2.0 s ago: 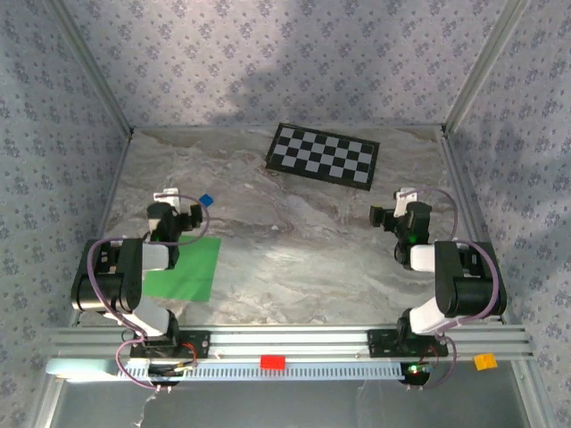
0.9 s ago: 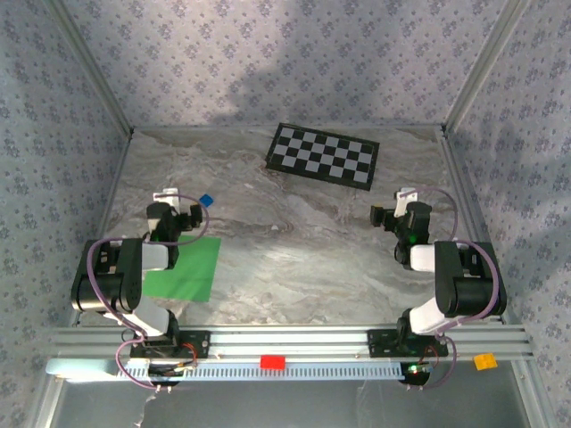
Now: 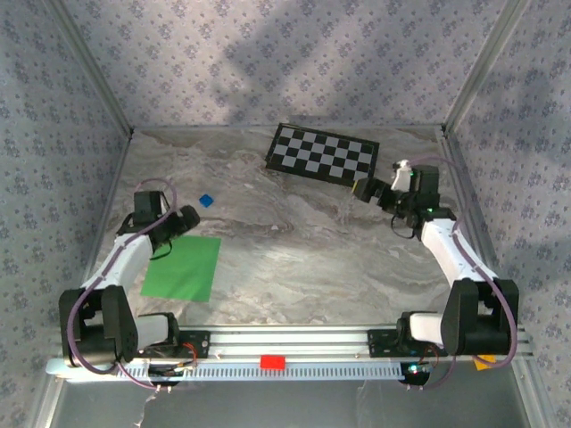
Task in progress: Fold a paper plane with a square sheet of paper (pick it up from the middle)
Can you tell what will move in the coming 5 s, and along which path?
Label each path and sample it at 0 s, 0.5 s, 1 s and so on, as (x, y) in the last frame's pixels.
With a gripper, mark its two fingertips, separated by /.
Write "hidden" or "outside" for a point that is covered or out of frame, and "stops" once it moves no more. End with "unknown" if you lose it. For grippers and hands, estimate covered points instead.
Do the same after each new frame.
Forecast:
green square paper sheet: (182, 267) (186, 269) (236, 268) (244, 264) (253, 260) (261, 257) (266, 255) stops
robot's left gripper: (167, 234)/(192, 218) (183, 265)/(207, 246) (230, 263)/(253, 243) (240, 245)/(268, 231) (236, 259)/(264, 249) (253, 256)/(281, 247) (248, 245)/(279, 246) (253, 245)/(284, 249) (253, 249)/(284, 252) stops
robot's right gripper: (355, 187)/(377, 196) (324, 224)/(346, 232) (329, 239)/(352, 249) (327, 243)/(350, 254) (322, 246)/(345, 256) (330, 237)/(355, 248) (330, 240)/(352, 252) (321, 243)/(345, 251) (322, 245)/(347, 252) stops

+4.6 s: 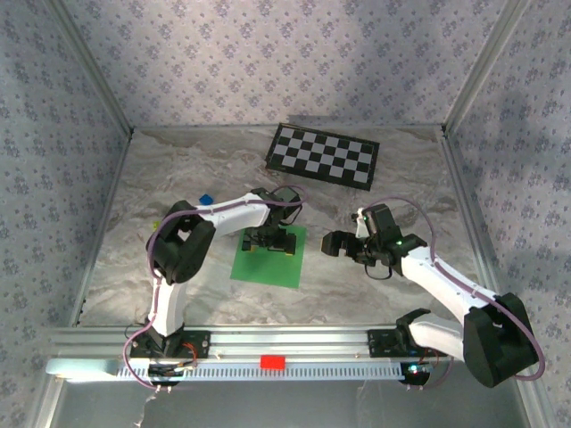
green square paper sheet: (269, 254) (269, 254) (269, 254) (270, 254) (275, 252) (299, 240) (312, 238) (311, 246) (310, 249) (306, 249) (303, 250)
robot's left gripper: (255, 251)/(285, 254) (255, 252)/(285, 254) (255, 252)/(285, 254) (257, 252)/(283, 253) (266, 250)/(281, 250) (287, 237)/(301, 234) (311, 238)/(322, 232) (300, 250)/(312, 244) (293, 249)/(309, 245) (287, 249)/(302, 246) (281, 248)/(295, 245)
robot's right gripper: (324, 247)/(349, 254) (325, 247)/(350, 254) (325, 246)/(351, 253) (327, 246)/(352, 253) (342, 240)/(368, 253) (358, 234)/(382, 251) (359, 236)/(379, 251) (346, 242)/(364, 255) (337, 246)/(354, 256) (330, 249)/(348, 257) (329, 252)/(347, 260)

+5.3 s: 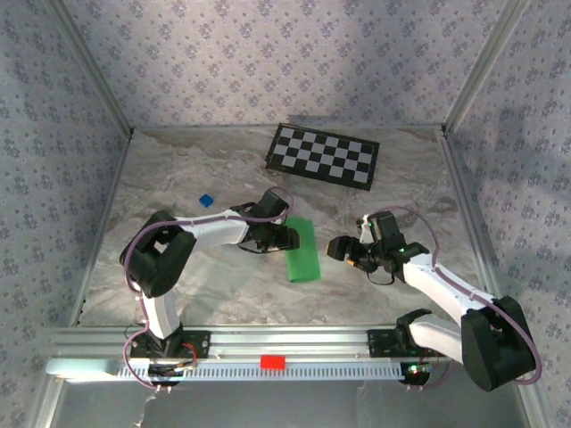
robot's right gripper: (328, 251)/(347, 259) (328, 252)/(347, 260) (328, 253)/(348, 261) (328, 254)/(348, 262) (327, 253)/(346, 261) (327, 254)/(347, 262) (327, 254)/(346, 262) (327, 255)/(346, 262) (327, 258)/(339, 262) (316, 250)/(316, 250) (310, 247)/(310, 247)

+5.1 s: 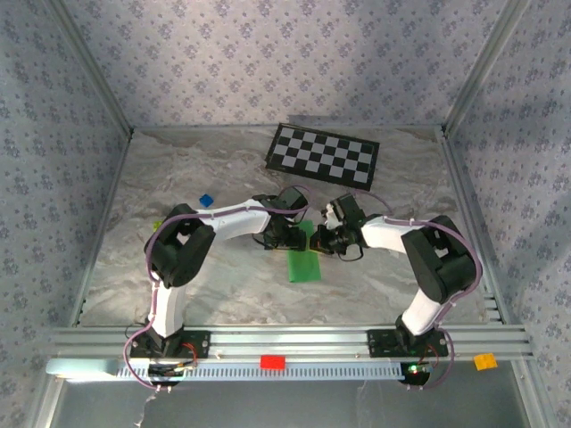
robot's left gripper: (279, 248)/(298, 249) (278, 246)/(298, 246) (289, 232)/(291, 232) (295, 241)/(295, 241) (287, 249)/(287, 249) (293, 249)/(293, 249) (290, 257)/(290, 257) (294, 261)/(294, 261) (290, 265)/(290, 265) (292, 272)/(293, 272) (293, 270)/(294, 270)

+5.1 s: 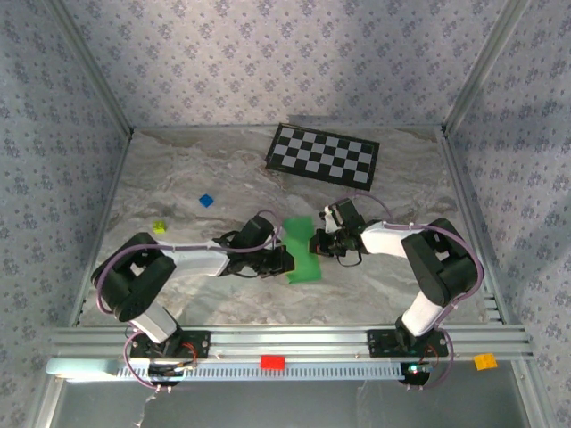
robot's left gripper: (294, 269)/(295, 268) (293, 280)/(294, 280) (291, 284)/(292, 284) (288, 279)/(291, 279) (290, 240)/(293, 239) (288, 242)/(290, 241) (289, 234)/(291, 233) (287, 235)/(289, 234) (288, 227)/(288, 227) stops

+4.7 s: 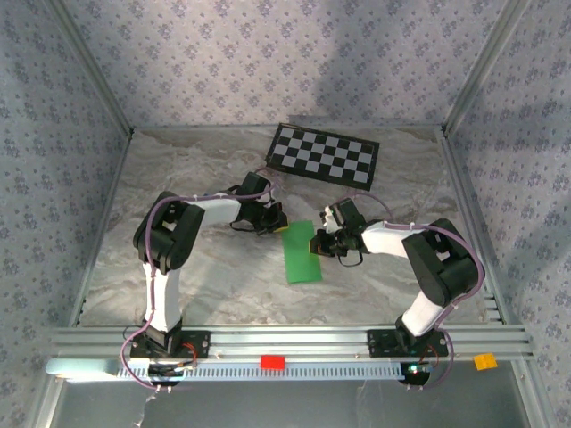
robot's left gripper: (286, 227)/(286, 227) (284, 225)/(284, 225) (282, 221)/(282, 221) (278, 218)/(278, 218) (285, 216)/(286, 216) (290, 234)/(291, 233) (285, 239)/(286, 239) (291, 241)/(292, 240) (289, 246)/(290, 245) (299, 260)/(300, 260) (291, 280)/(293, 279)

